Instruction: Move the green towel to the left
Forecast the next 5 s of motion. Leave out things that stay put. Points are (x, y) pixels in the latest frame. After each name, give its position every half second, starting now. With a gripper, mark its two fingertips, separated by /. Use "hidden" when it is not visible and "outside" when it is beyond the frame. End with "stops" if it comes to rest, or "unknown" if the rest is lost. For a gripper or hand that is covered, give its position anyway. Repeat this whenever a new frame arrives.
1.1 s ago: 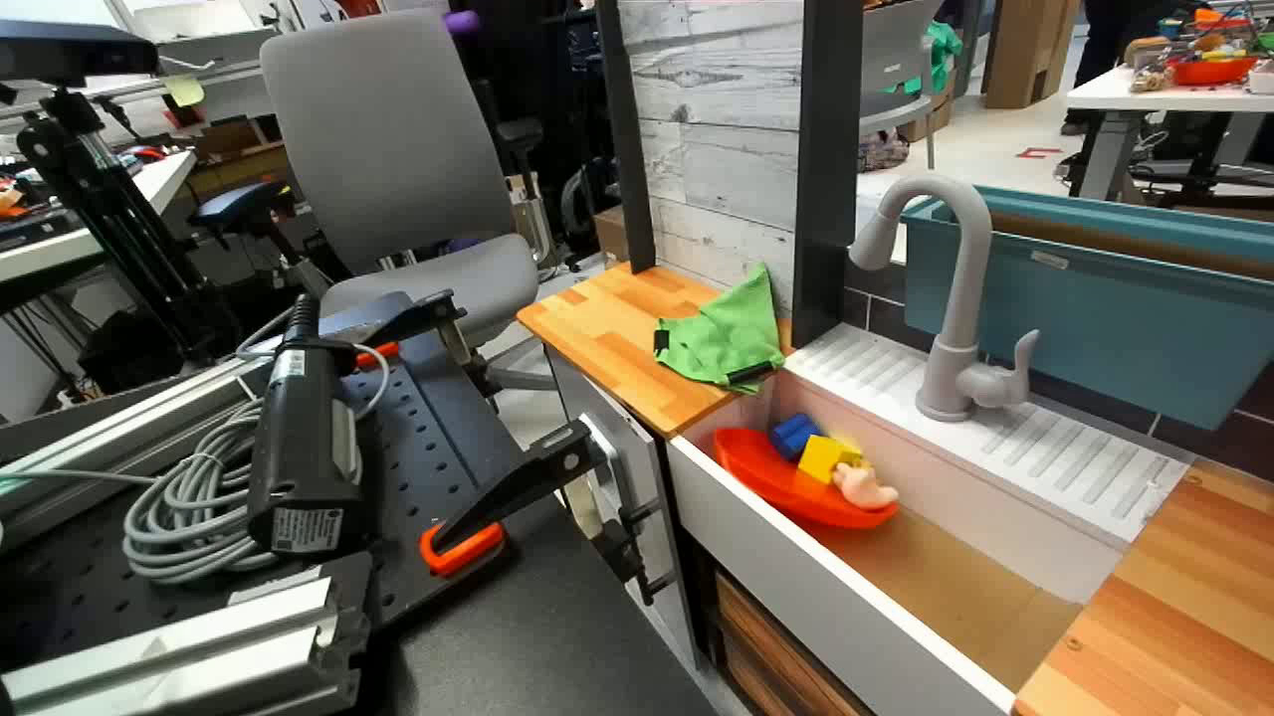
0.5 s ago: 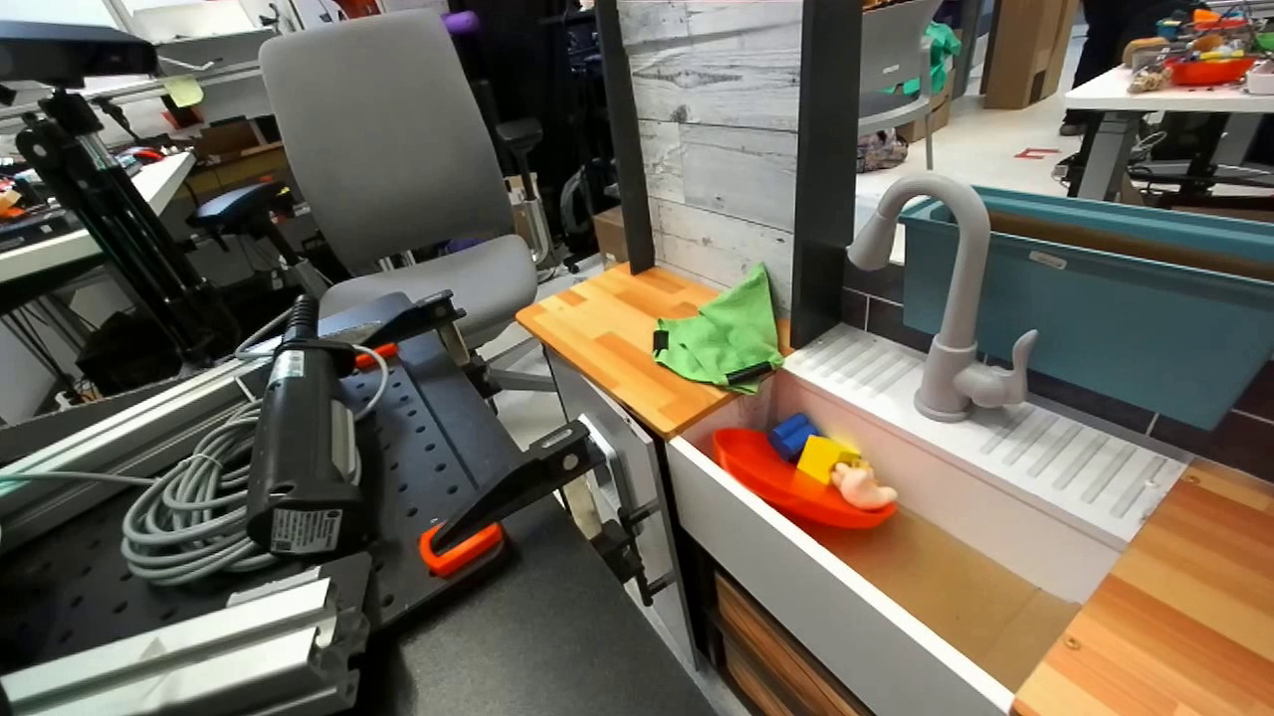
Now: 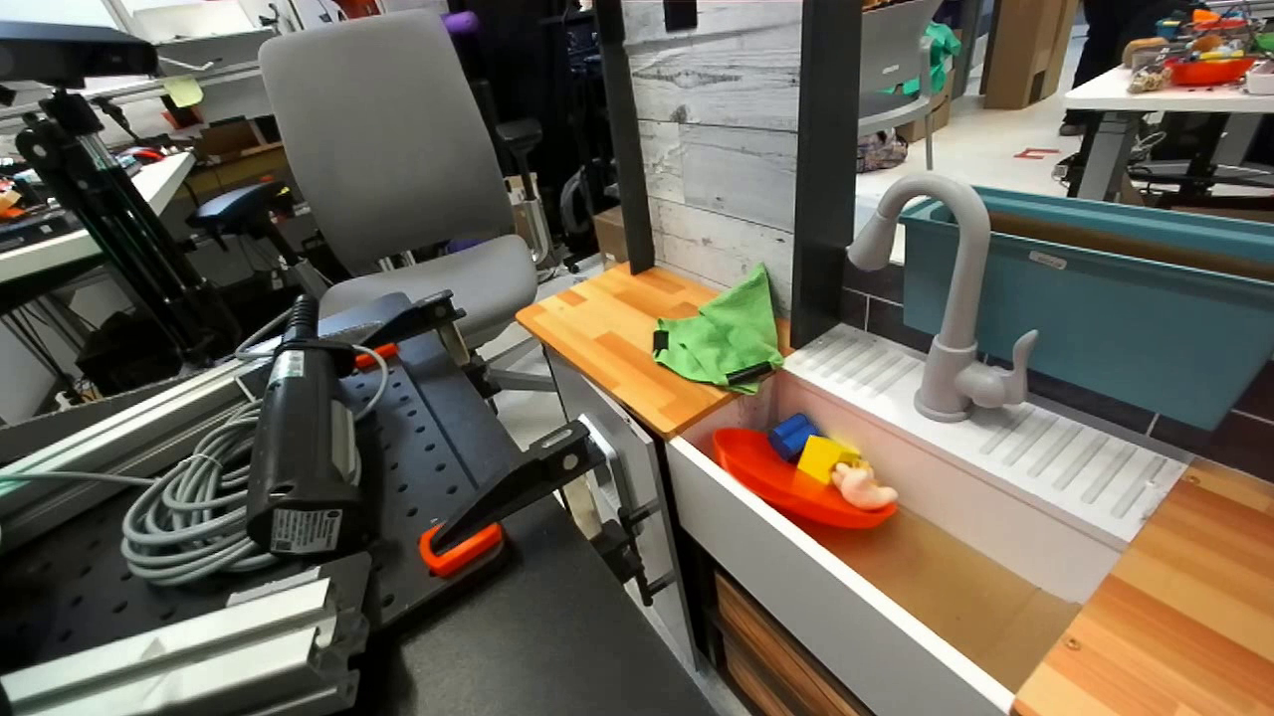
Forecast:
green towel: (725, 334) (725, 334) (725, 334) (725, 334) (725, 334) (725, 334) (722, 334) (701, 335) (651, 320) (613, 306) (591, 299)
gripper: (685, 32)/(619, 44) (696, 135)/(634, 130) (698, 132)/(636, 127) (715, 184)/(662, 175) (736, 269)/(686, 254) (751, 308)/(701, 293) (754, 347)/(702, 330) (736, 369)/(684, 355) (690, 345)/(636, 344) (648, 324)/(596, 334) (623, 315)/(572, 328)

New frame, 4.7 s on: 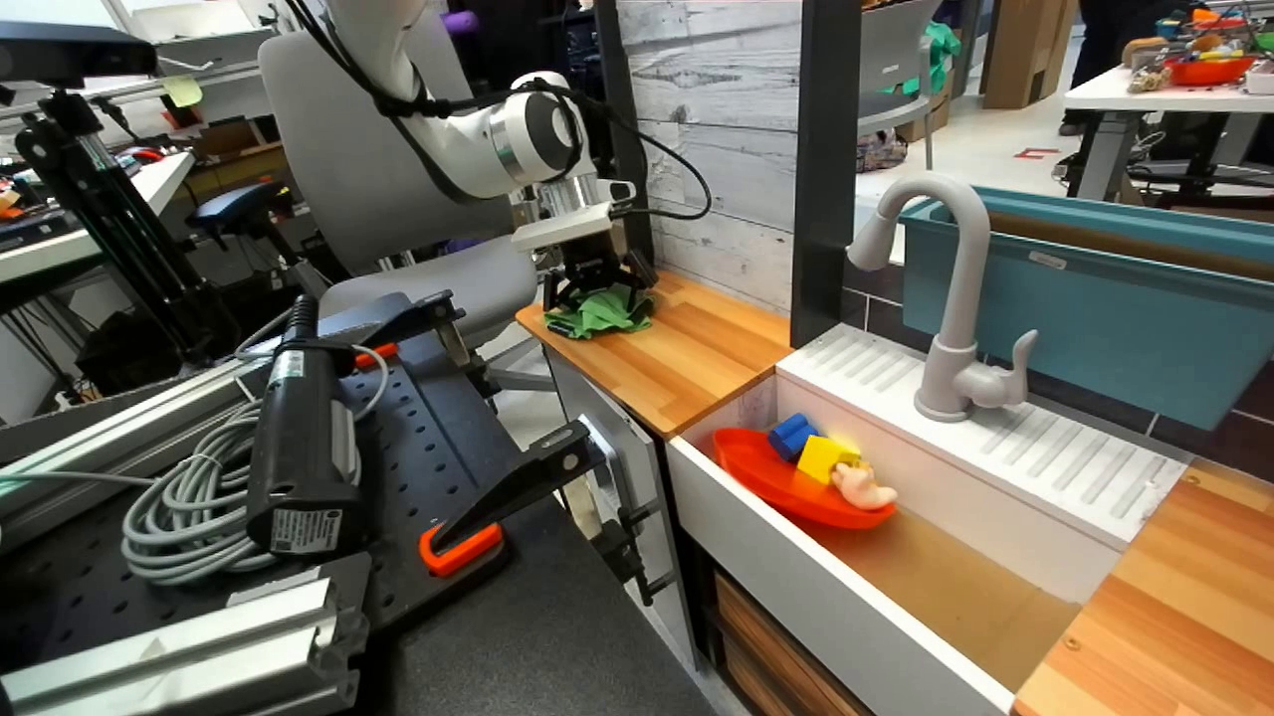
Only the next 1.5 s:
gripper: (639, 320)/(587, 331) (621, 314)/(569, 328) (632, 304)/(583, 318) (631, 254)/(584, 271)

